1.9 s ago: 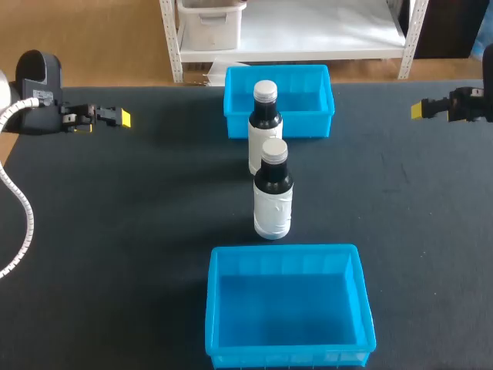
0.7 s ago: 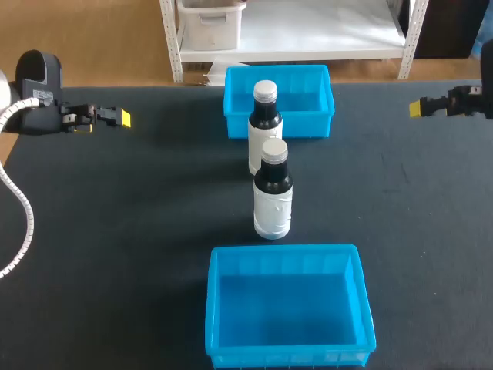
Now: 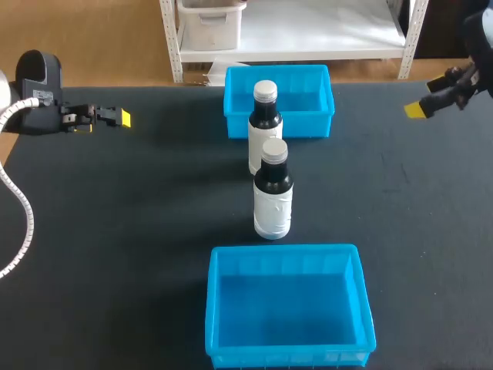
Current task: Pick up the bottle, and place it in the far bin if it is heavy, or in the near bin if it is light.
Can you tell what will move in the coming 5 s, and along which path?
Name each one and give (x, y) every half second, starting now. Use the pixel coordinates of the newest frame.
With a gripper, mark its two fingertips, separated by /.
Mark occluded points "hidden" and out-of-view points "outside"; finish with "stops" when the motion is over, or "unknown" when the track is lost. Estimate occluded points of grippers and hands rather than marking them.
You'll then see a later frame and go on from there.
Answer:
dark bottle with white label: (273, 190) (273, 190) (273, 190) (273, 190) (273, 190) (274, 190) (281, 187) (288, 184) (315, 177) (364, 157) (375, 151)
robot's right gripper: (409, 112)/(428, 90) (391, 145)/(389, 114) (333, 173)/(330, 137) (298, 186)/(294, 150) (275, 192)/(273, 158) (269, 189)/(268, 155) (268, 185)/(267, 157) (268, 175)/(267, 160) (305, 161)/(307, 146) (360, 141)/(363, 125) (377, 130)/(377, 112)

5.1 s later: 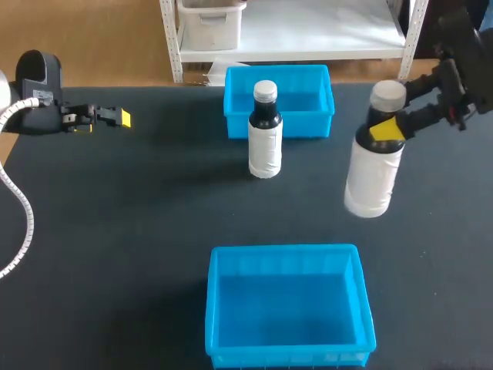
dark bottle with white label: (376, 151) (308, 195) (257, 233) (244, 253) (249, 264) (250, 270) (250, 274) (251, 279) stops
robot's right gripper: (374, 132)/(373, 113) (305, 173)/(299, 151) (250, 218)/(242, 197) (233, 239)/(223, 218) (246, 253)/(236, 231) (244, 261)/(233, 240) (243, 263)/(231, 243) (254, 275)/(230, 234) (306, 230)/(289, 194) (341, 153)/(340, 123) (320, 122)/(321, 95)

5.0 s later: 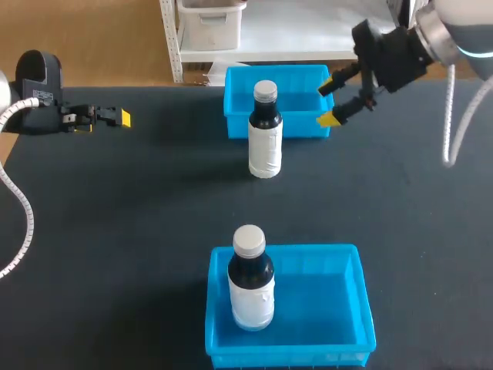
dark bottle with white label: (265, 132) (265, 132) (266, 132) (268, 131) (271, 131) (305, 121) (350, 100) (354, 62) (317, 55) (271, 58) (263, 66)
robot's right gripper: (320, 122)/(321, 95) (281, 119)/(280, 93) (261, 124)/(259, 100) (260, 118)/(258, 102) (261, 115)/(260, 103) (297, 100)/(296, 89) (348, 80)/(349, 69) (353, 39)/(357, 26) (303, 27)/(306, 14) (263, 40)/(265, 28) (245, 54)/(249, 42)

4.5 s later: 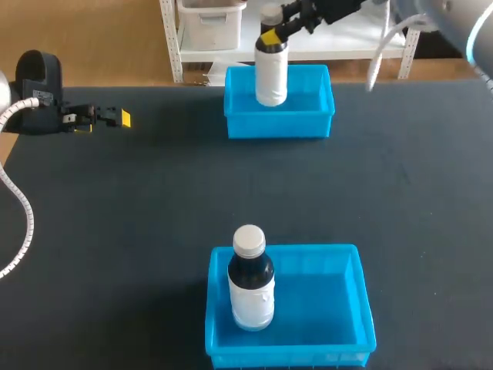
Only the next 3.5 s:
dark bottle with white label: (271, 58) (263, 66) (255, 75) stops
robot's right gripper: (263, 40)/(265, 28) (245, 54)/(249, 42) (243, 59)/(248, 47) (245, 59)/(251, 47) (258, 64)/(272, 42) (317, 51)/(325, 36) (364, 48)/(366, 34) (365, 84)/(361, 66)

